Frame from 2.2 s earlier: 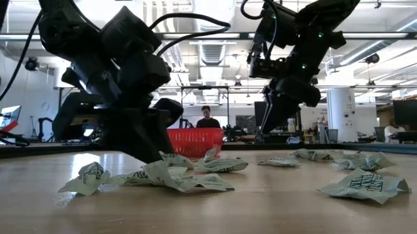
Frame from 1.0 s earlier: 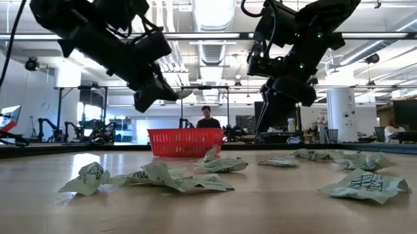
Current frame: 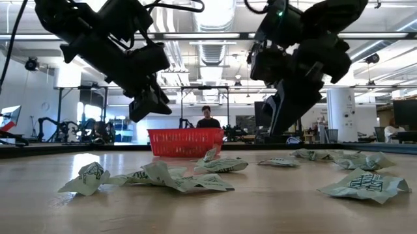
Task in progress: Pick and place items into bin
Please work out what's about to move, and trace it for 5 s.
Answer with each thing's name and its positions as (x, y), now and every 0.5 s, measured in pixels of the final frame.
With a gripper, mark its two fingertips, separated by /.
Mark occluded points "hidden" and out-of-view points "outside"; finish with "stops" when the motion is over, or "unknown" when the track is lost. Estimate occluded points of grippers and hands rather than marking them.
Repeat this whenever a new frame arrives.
crumpled paper receipt: (279, 162) (278, 163) (278, 163) (277, 163) (275, 160) (255, 137) (230, 110) (213, 100) (204, 110) hidden hidden
robot's left gripper: (167, 102)/(170, 111) (168, 100)/(170, 110) (168, 100)/(170, 109) (168, 100)/(170, 109) (168, 100)/(170, 109) (172, 91)/(175, 99) (170, 81)/(173, 89) (172, 77)/(171, 83) (173, 80)/(170, 85) (165, 81)/(150, 80) (131, 143)/(97, 138)
robot's right gripper: (275, 135)/(273, 137) (268, 136)/(265, 138) (274, 146)/(270, 147) (272, 166)/(267, 166) (273, 166)/(270, 165) (250, 138)/(250, 138) (225, 94)/(225, 94) (213, 97)/(213, 97) (203, 108)/(204, 107) (201, 107)/(205, 103) (213, 113)/(214, 108)

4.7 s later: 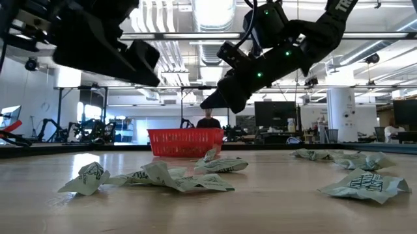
crumpled paper receipt: (86, 179) (86, 179) (89, 180) (114, 166) (152, 138) (169, 121) (179, 111) hidden hidden hidden hidden
robot's left gripper: (158, 83)/(137, 76) (117, 172)/(76, 167) (109, 174)/(80, 171) (99, 177)/(98, 177) (162, 107)/(162, 107) (166, 93)/(166, 93) (176, 111)/(176, 114) (178, 105)/(178, 111) (178, 102)/(179, 108) stops
robot's right gripper: (203, 107)/(206, 103) (219, 108)/(220, 104) (231, 99)/(232, 97) (236, 101)/(236, 99) (250, 110)/(250, 109) (264, 120)/(264, 118) (264, 119)/(264, 118) (292, 132)/(291, 131) (291, 140)/(291, 139) (291, 147)/(295, 146) (297, 154)/(299, 152)

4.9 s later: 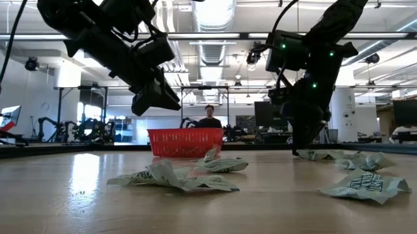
crumpled paper receipt: (304, 153) (304, 150) (249, 113) (219, 105) (206, 116) hidden hidden hidden hidden hidden hidden
crumpled paper receipt: (222, 165) (222, 165) (222, 165) (222, 165) (222, 165) (222, 165) (222, 165) (222, 165) (222, 165) (222, 165) (226, 151)
robot's left gripper: (178, 101)/(179, 107) (178, 101)/(179, 107) (178, 100)/(179, 105) (154, 97)/(154, 102) (149, 83)/(150, 86) (150, 85)/(149, 87) (161, 60)/(153, 56) (211, 91)/(204, 89) (229, 133)/(220, 132) (211, 164)/(201, 166) (202, 171)/(200, 171)
robot's right gripper: (296, 154)/(299, 152) (292, 151)/(292, 151) (235, 113)/(235, 113) (213, 98)/(213, 98) (201, 105)/(201, 105) (188, 110)/(192, 109) (217, 99)/(219, 97) (280, 105)/(278, 105) (301, 122)/(299, 121) (295, 117)/(293, 117) (294, 117)/(293, 117)

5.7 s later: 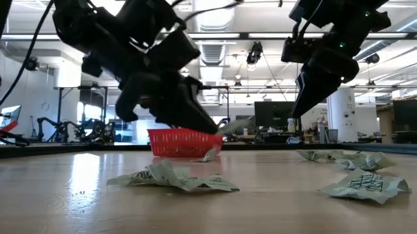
crumpled paper receipt: (233, 126) (191, 101) (182, 108) hidden hidden hidden hidden hidden hidden hidden hidden
crumpled paper receipt: (327, 155) (327, 155) (327, 155) (327, 155) (324, 155) (322, 155) (320, 154) (293, 135) (251, 116) (210, 106) hidden
robot's left gripper: (217, 132)/(217, 132) (179, 103)/(179, 103) (172, 111)/(172, 114) (171, 109)/(173, 116) (170, 110)/(171, 117) (168, 111)/(169, 119) (168, 111)/(169, 119) (166, 112)/(167, 119) (152, 102)/(152, 109) (144, 89)/(143, 92) (140, 90)/(140, 93)
robot's right gripper: (294, 117)/(293, 117) (292, 116)/(291, 116) (290, 114)/(289, 115) (305, 134)/(304, 133) (314, 146)/(313, 142) (314, 151)/(313, 148) (316, 153)/(316, 152) (296, 138)/(296, 138) (241, 84)/(241, 84) (208, 105)/(208, 105) (199, 115)/(201, 114)

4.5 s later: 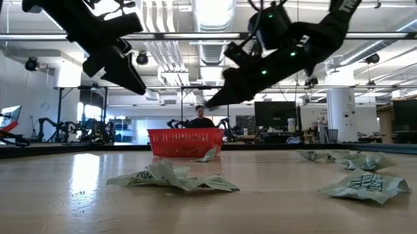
crumpled paper receipt: (207, 156) (207, 156) (207, 156) (207, 156) (207, 156) (207, 156) (209, 156) (210, 156) (210, 156) (208, 156) (201, 141)
red plastic basket: (186, 142) (186, 142) (186, 142) (186, 142) (186, 142) (186, 142) (186, 142) (189, 140) (194, 138) (196, 142) (197, 142)
robot's left gripper: (144, 89)/(143, 92) (140, 90)/(140, 93) (169, 92)/(165, 94) (201, 123)/(197, 128) (212, 149)/(210, 155) (209, 149)/(209, 155) (206, 156)/(204, 160) (205, 168)/(204, 172) (204, 170)/(204, 171) (204, 159)/(204, 159) (203, 122)/(203, 122)
robot's right gripper: (208, 105)/(208, 105) (199, 115)/(201, 114) (216, 110)/(218, 109) (260, 116)/(262, 115) (278, 103)/(279, 103) stops

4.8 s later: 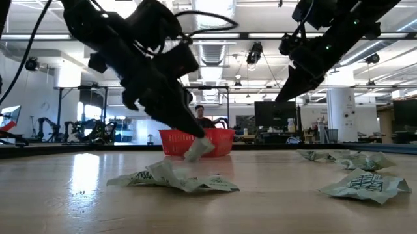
crumpled paper receipt: (199, 149) (204, 130) (204, 103) (200, 115) (198, 127) (199, 132) stops
robot's left gripper: (203, 138)/(203, 138) (203, 115)/(203, 115) (202, 90)/(202, 90) (197, 98)/(197, 98) (194, 97)/(197, 100) (184, 93)/(183, 95) (182, 89)/(180, 91) stops
robot's right gripper: (277, 102)/(278, 103) (278, 103)/(278, 104) (277, 103)/(278, 103) (277, 102)/(278, 103) (281, 106)/(281, 107) (307, 130)/(305, 132) (304, 126)/(299, 129) (301, 146)/(297, 148) (298, 157)/(294, 158) (303, 146)/(300, 147) (311, 151)/(308, 153)

